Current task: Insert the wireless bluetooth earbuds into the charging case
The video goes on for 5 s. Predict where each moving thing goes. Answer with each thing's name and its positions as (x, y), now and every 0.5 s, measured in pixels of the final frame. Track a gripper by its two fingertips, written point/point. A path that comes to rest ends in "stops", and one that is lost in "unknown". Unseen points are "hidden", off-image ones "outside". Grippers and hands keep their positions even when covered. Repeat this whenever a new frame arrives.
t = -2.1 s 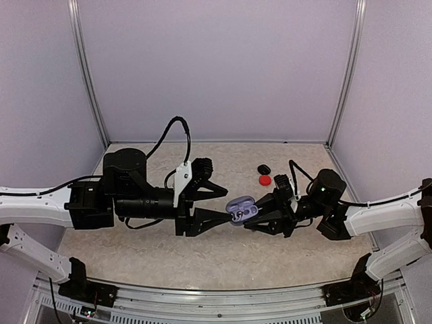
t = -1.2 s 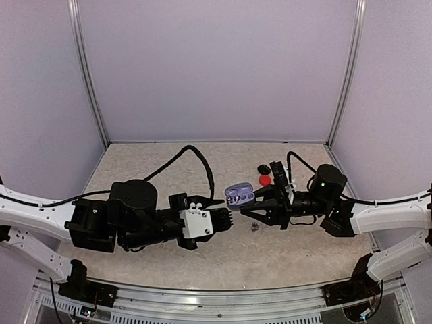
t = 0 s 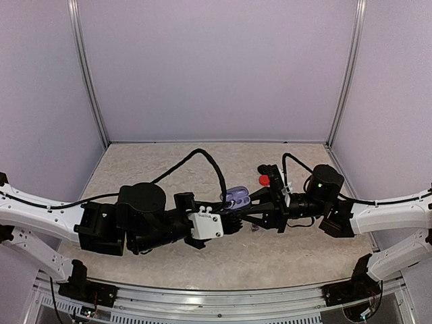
purple charging case: (237, 200) (237, 201) (238, 202) (239, 203) (240, 206) (240, 206) (239, 206) (239, 206) (239, 206) stops
shiny purple earbud: (229, 204) (230, 203) (230, 200) (228, 199) (230, 206) (231, 211) (232, 211) (232, 211) (232, 211) (233, 212) (234, 214)
robot's left gripper: (228, 204)/(230, 210) (228, 205)/(229, 208) (225, 196)/(226, 198) (224, 198)/(225, 200) (226, 205)/(227, 206) (228, 208)/(228, 209) (230, 208)/(230, 209) (229, 207)/(229, 208) (229, 207)/(229, 208) (229, 210)/(229, 211) (231, 213)/(232, 214)
robot's right gripper: (237, 215)/(236, 206) (237, 217)/(236, 208) (239, 216)/(237, 207) (241, 219)/(239, 209) (242, 222)/(239, 212) (242, 222)/(239, 212) (241, 222)/(239, 212) (241, 221)/(238, 211) (241, 221)/(239, 211) (242, 222)/(239, 212) (242, 225)/(239, 215)

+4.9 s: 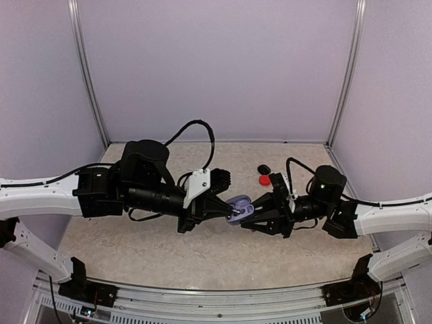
purple charging case: (239, 209) (239, 210) (239, 206) (238, 203) (240, 195) (242, 190) stops
shiny purple earbud: (234, 214) (234, 214) (234, 211) (232, 208) (234, 199) (236, 194) (236, 194) (237, 195) stops
robot's left gripper: (231, 211)/(231, 212) (231, 212)/(231, 213) (228, 205)/(229, 215) (227, 200)/(228, 221) (205, 166)/(220, 194) (208, 171)/(230, 183) (218, 178)/(237, 186) (222, 183)/(239, 191) (224, 183)/(238, 190) stops
robot's right gripper: (242, 224)/(239, 214) (242, 225)/(239, 215) (242, 221)/(239, 211) (241, 219)/(239, 209) (243, 207)/(243, 197) (242, 205)/(243, 195) (241, 206)/(243, 197) (241, 207)/(243, 197) (242, 206)/(244, 196) stops

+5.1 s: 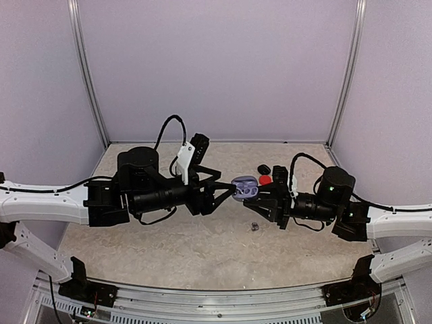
purple charging case: (244, 188) (241, 195) (234, 204) (233, 208) (232, 209) (234, 208) (237, 205) (261, 190) (285, 175) stops
shiny purple earbud: (240, 192) (235, 200) (228, 209) (228, 213) (227, 214) (229, 213) (232, 210) (256, 194) (279, 178) stops
robot's left gripper: (220, 175)/(235, 188) (215, 182)/(219, 195) (221, 209)/(222, 217) (222, 205)/(223, 213) (224, 211)/(225, 215) (226, 217)/(226, 218) (222, 205)/(224, 223) (229, 189)/(239, 208) (250, 216)/(261, 229) (254, 221)/(265, 231) (246, 221)/(251, 225)
robot's right gripper: (245, 203)/(247, 193) (242, 209)/(243, 199) (238, 218)/(237, 208) (236, 223)/(235, 212) (236, 223)/(235, 213) (236, 226)/(235, 216) (240, 216)/(240, 207) (271, 187)/(274, 181) (283, 184)/(287, 179) stops

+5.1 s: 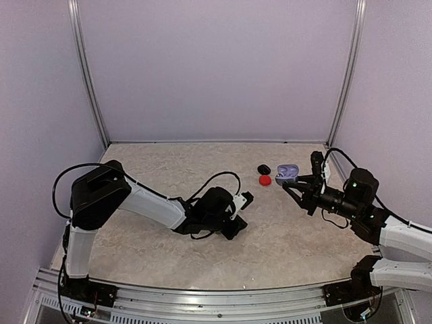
purple charging case: (287, 175) (285, 176) (283, 178) (283, 178) (282, 178) (282, 178) (283, 178) (284, 178) (285, 177) (283, 179) (277, 186)
shiny purple earbud: (281, 178) (279, 179) (278, 180) (278, 180) (277, 180) (277, 180) (277, 180) (278, 180) (278, 179) (277, 181) (271, 189)
shiny purple earbud: hidden hidden (221, 243) (221, 236) (221, 235) (221, 235) (221, 235) (222, 236) (222, 238) (225, 231) (236, 198)
robot's left gripper: (242, 223)/(245, 226) (230, 254)/(230, 260) (217, 227)/(218, 240) (205, 223)/(210, 237) (214, 215)/(219, 225) (214, 220)/(219, 229) (216, 227)/(220, 235) (219, 231)/(221, 238) (221, 235)/(222, 236) (222, 231)/(222, 232) (233, 191)/(233, 192)
robot's right gripper: (284, 184)/(288, 180) (283, 187)/(287, 182) (282, 188)/(285, 183) (281, 189)/(285, 184) (281, 188)/(284, 183) (281, 188)/(284, 183) (281, 188)/(284, 183) (282, 188)/(285, 183) (282, 188)/(286, 183) (282, 188)/(286, 183) (276, 197)/(278, 191)

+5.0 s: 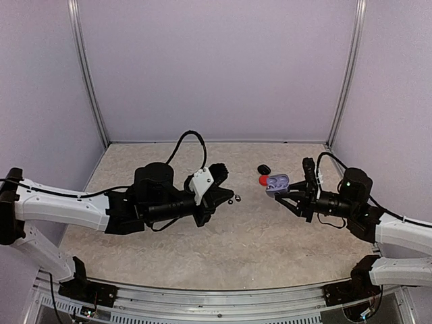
purple charging case: (277, 186) (263, 198) (252, 205) (248, 207) (248, 207) (248, 206) (248, 205) (250, 204) (250, 203) (249, 208) (247, 212)
shiny purple earbud: (271, 188) (260, 200) hidden hidden hidden hidden hidden hidden hidden (243, 214) (242, 218)
shiny purple earbud: (235, 199) (248, 190) hidden hidden hidden hidden hidden hidden (257, 205) (253, 204) (253, 211)
robot's left gripper: (232, 195)/(232, 195) (247, 190)/(247, 190) (249, 199)/(250, 199) (252, 201)/(253, 201) (253, 202)/(253, 202) (255, 200)/(256, 200) (261, 199)/(261, 200) (258, 202)/(258, 203) (256, 204)/(257, 204) (251, 200)/(251, 201) (251, 207)/(251, 207)
robot's right gripper: (277, 196)/(279, 190) (264, 212)/(264, 205) (254, 218)/(253, 210) (251, 219)/(250, 211) (251, 218)/(250, 210) (251, 218)/(250, 210) (251, 217)/(250, 209) (252, 215)/(252, 206) (253, 215)/(253, 206) (251, 224)/(250, 215) (251, 226)/(249, 217)

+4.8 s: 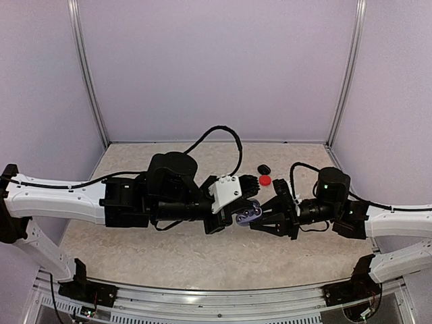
robot's left gripper: (251, 206)/(251, 206) (253, 208)/(253, 208) (253, 206)/(254, 211) (246, 192)/(251, 208) (244, 202)/(247, 213) (246, 207)/(248, 214) (249, 209)/(249, 212) (250, 205)/(251, 210) (253, 208)/(253, 209) (247, 199)/(251, 230) (229, 177)/(239, 217)

